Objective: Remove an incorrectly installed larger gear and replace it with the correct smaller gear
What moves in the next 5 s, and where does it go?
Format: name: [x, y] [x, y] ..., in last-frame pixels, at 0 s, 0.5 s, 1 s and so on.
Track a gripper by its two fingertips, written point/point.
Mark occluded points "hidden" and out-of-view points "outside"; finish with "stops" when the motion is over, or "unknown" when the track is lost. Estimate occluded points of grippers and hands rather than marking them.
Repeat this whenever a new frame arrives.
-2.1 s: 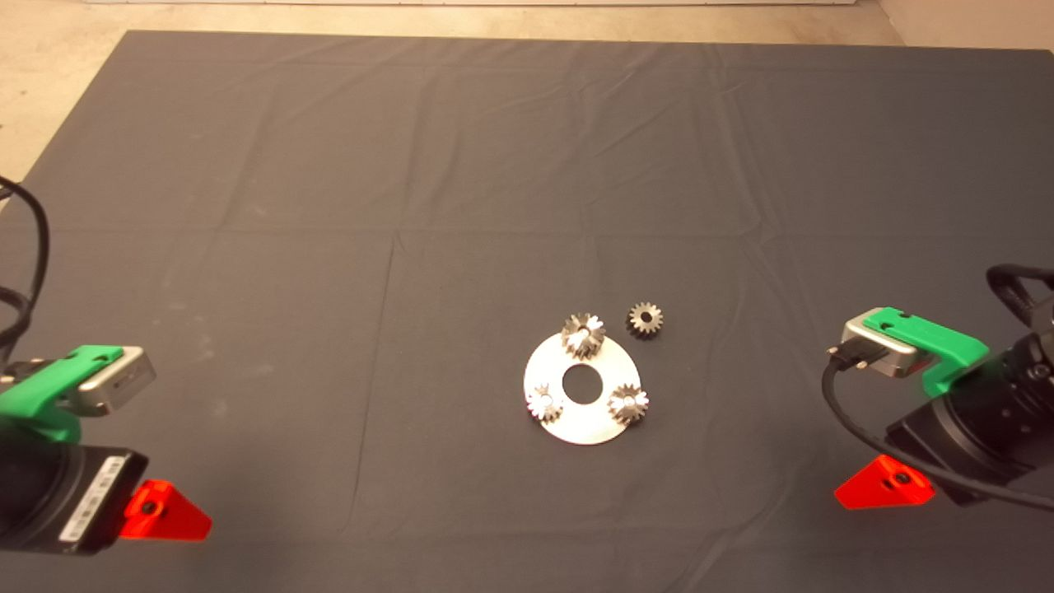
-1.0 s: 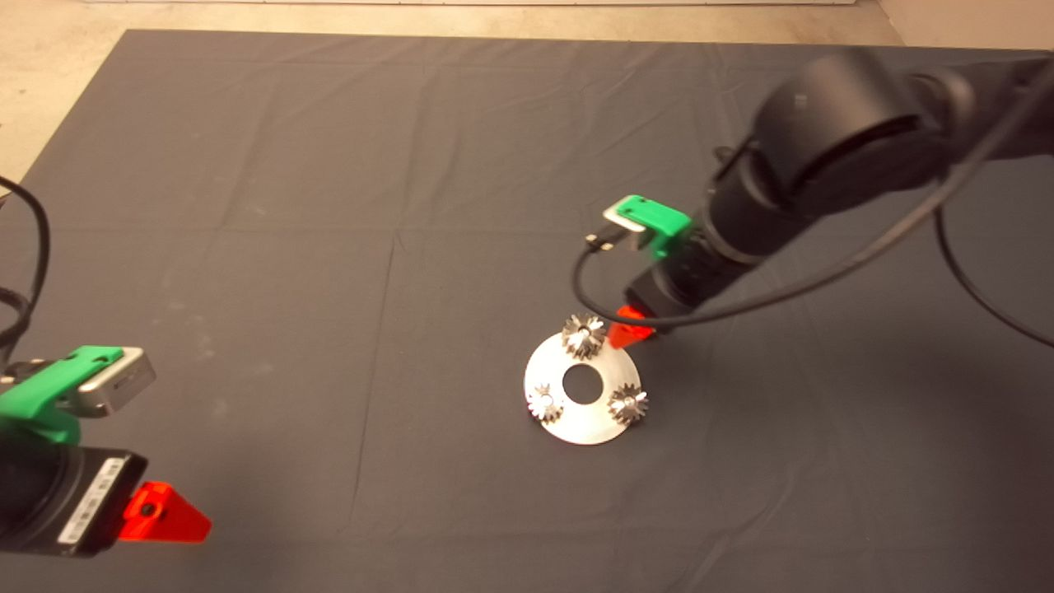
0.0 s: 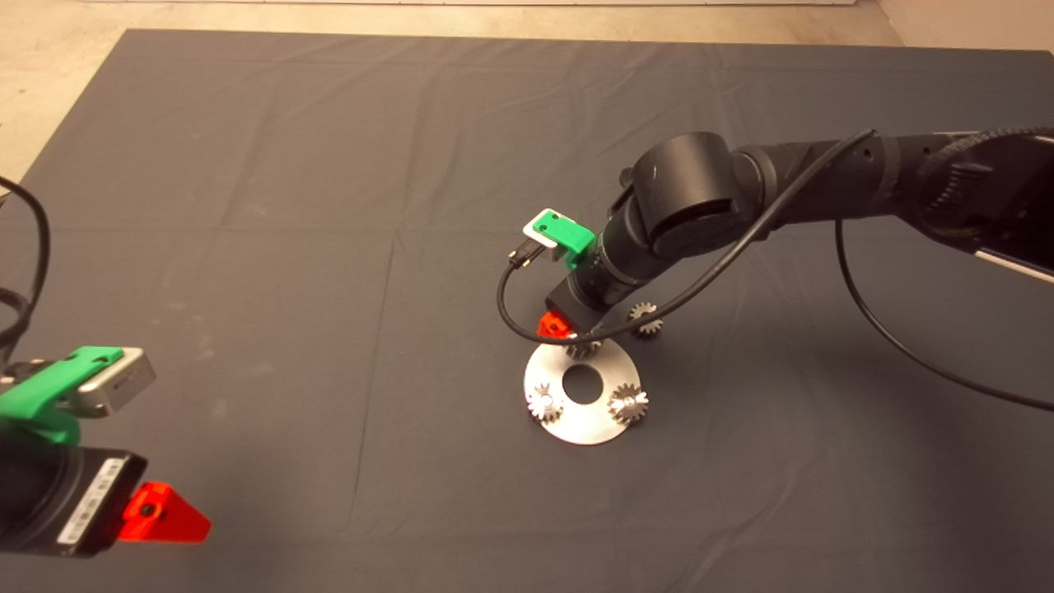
robot's right gripper: [547, 335]/[594, 287] [553, 344]/[600, 298] [572, 355]/[619, 309] [566, 362]/[612, 314] [566, 363]/[608, 312] [566, 358]/[604, 310] [568, 366]/[601, 324] [571, 364]/[600, 328] [568, 351]/[594, 317] stops

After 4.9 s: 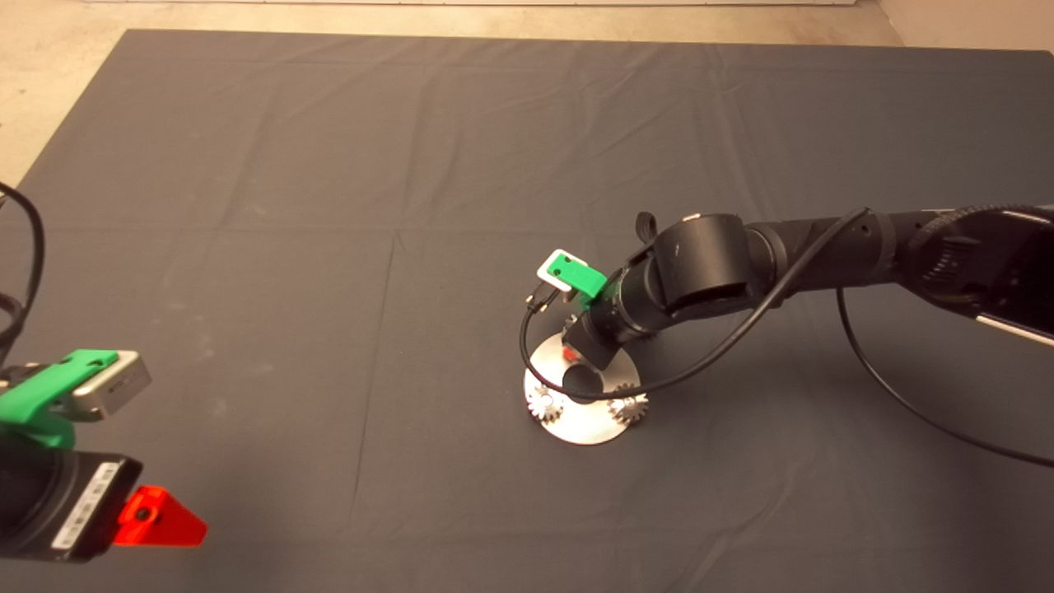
larger silver gear: [583, 336] [586, 334] [588, 319] [638, 285] [705, 270] [742, 289] [745, 312] [743, 323] stops
robot's right gripper: [569, 348]/[590, 322] [574, 350]/[594, 325] [575, 340]/[596, 314] [613, 287]/[637, 262] [698, 273]/[725, 253] [737, 307]/[765, 291] [731, 317]/[758, 301] [729, 320]/[759, 302] [724, 321]/[759, 300] [682, 297]/[723, 270] [644, 300]/[691, 269]

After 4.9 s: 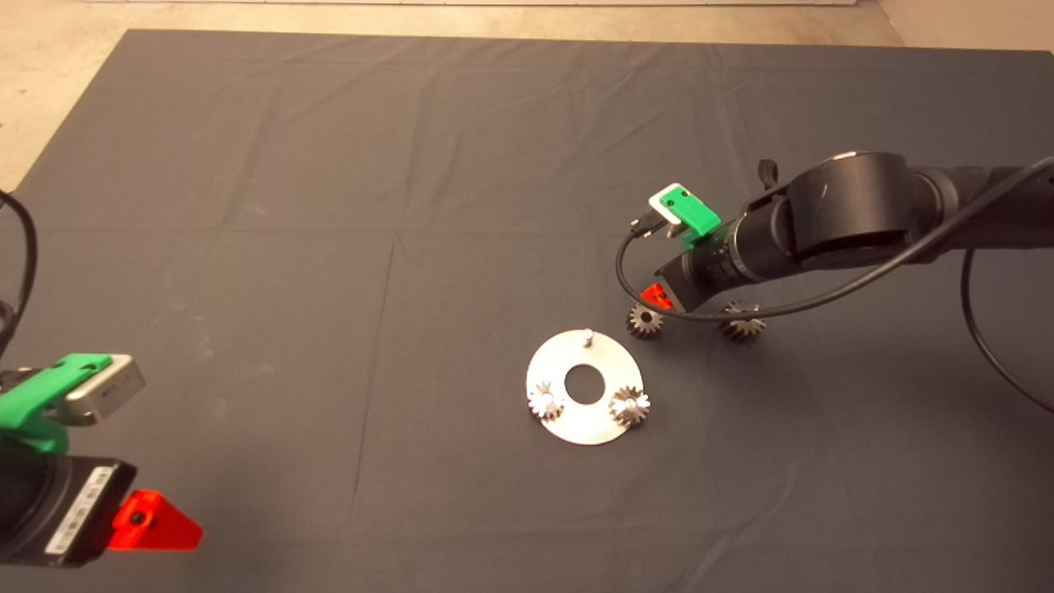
robot's right gripper: [647, 299]/[693, 268] [624, 322]/[675, 289] [624, 336]/[673, 303] [624, 338]/[672, 306] [627, 342]/[670, 314] [629, 334]/[668, 308] [621, 329]/[655, 307] [626, 332]/[655, 313] [629, 329]/[653, 314] stops

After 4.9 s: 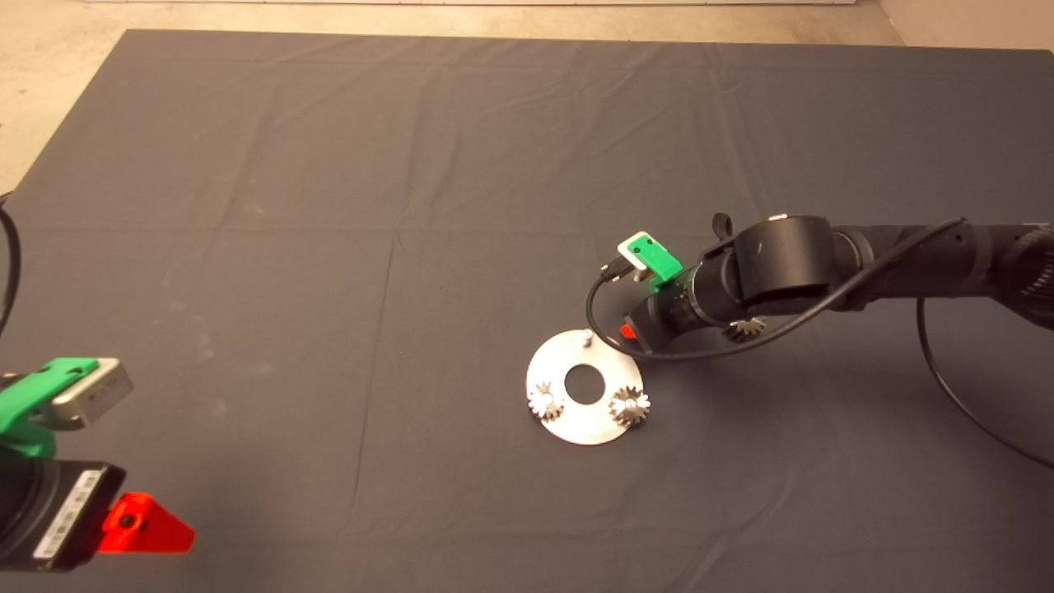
robot's right gripper: [628, 329]/[649, 315] [627, 286]/[650, 271] [587, 303]/[609, 286] [577, 316]/[598, 299] [577, 328]/[598, 310] [576, 329]/[597, 311] [570, 341]/[591, 323] stops

